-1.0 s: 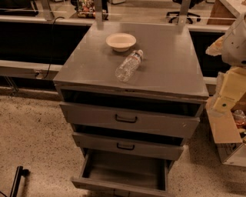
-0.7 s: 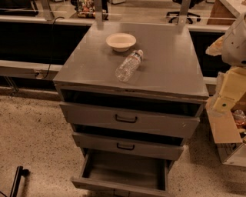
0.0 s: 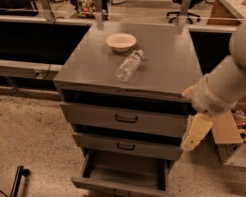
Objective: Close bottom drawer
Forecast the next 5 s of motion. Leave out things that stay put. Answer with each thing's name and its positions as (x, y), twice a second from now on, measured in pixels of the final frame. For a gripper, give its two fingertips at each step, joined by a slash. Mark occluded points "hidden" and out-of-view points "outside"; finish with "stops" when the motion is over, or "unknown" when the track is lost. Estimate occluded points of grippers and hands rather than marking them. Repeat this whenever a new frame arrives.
robot gripper with yellow fingers: (183, 94)/(184, 149) (178, 100)/(177, 154) (173, 107)/(171, 158) (162, 132)/(160, 181) (155, 140)/(155, 187) (154, 150)/(152, 194) (152, 157)/(150, 195) (151, 162)/(149, 195) (149, 167)/(148, 195) (145, 181)/(145, 195) outside

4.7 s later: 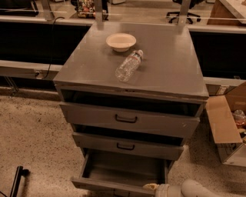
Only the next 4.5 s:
grey drawer with black handle: (124, 173) (124, 173) (124, 173) (124, 173) (124, 173) (125, 170) (126, 164) (127, 158) (128, 152) (128, 152)
robot gripper with yellow fingers: (143, 187)/(143, 195) outside outside outside (138, 195)/(138, 195) (139, 192)/(139, 194) (140, 185)/(140, 188) (142, 177)/(141, 179) (144, 168)/(143, 170) (142, 166)/(141, 169)

